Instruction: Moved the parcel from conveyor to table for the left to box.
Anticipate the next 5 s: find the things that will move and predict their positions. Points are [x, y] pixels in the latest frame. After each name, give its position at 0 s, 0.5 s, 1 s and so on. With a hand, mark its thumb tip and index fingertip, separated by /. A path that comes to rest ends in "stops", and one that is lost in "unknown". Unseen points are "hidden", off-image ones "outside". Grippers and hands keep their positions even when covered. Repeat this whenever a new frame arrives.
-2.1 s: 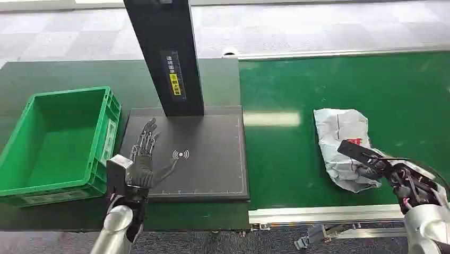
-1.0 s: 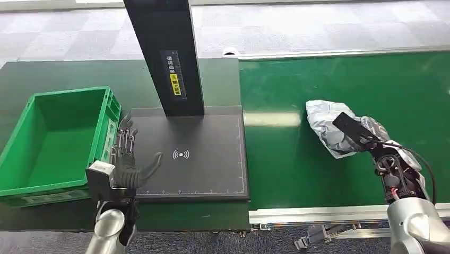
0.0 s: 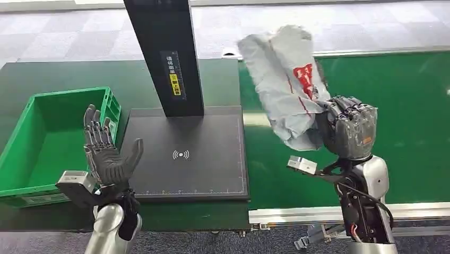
white parcel bag with red print: [287, 88] [264, 122] [188, 166] [184, 171] [185, 166] [187, 162] stops
left robot hand: [140, 140]/[92, 106] [143, 138]/[96, 103] [155, 133]/[111, 95] [165, 133]/[124, 94] [165, 134]/[124, 95] [165, 135]/[124, 97] [174, 143]/[139, 104] [188, 155]/[162, 115] [194, 158]/[174, 121] [196, 155]/[180, 125] [196, 154]/[189, 139]
right robot hand: [319, 114]/[321, 102] [296, 121]/[290, 109] [210, 175]/[203, 166] [205, 191]/[196, 182] [210, 179]/[207, 154] [215, 168]/[218, 126] [241, 149]/[260, 98] [281, 124]/[323, 70] [291, 121]/[333, 74] [289, 127]/[322, 90] [283, 138]/[308, 110]

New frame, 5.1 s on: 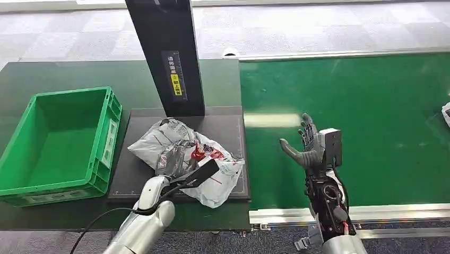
white parcel bag with red print: [188, 161] [188, 171] [188, 173] [188, 173] [188, 173] [128, 138] [82, 110] [81, 110] [83, 114] [79, 119] [77, 121]
white parcel bag with black SF logo: [449, 116] [449, 122] [449, 126] [449, 130] [449, 134] [449, 137] [449, 139] [448, 142] [445, 144] [440, 145] [436, 146]
left robot hand: [196, 154]/[191, 142] [193, 159]/[187, 146] [193, 161]/[188, 147] [193, 161]/[188, 147] [193, 161]/[188, 147] [100, 135]/[105, 122] [41, 113]/[46, 102] [57, 108]/[52, 102] [66, 105]/[60, 101] [70, 102]/[62, 101] [71, 103]/[58, 101]
right robot hand: [281, 140]/[305, 114] [276, 145]/[296, 118] [274, 146]/[294, 120] [274, 147]/[294, 121] [274, 147]/[294, 121] [275, 145]/[296, 112] [274, 142]/[297, 104] [272, 142]/[294, 103] [269, 143]/[291, 104] [266, 145]/[286, 105] [264, 145]/[284, 104]

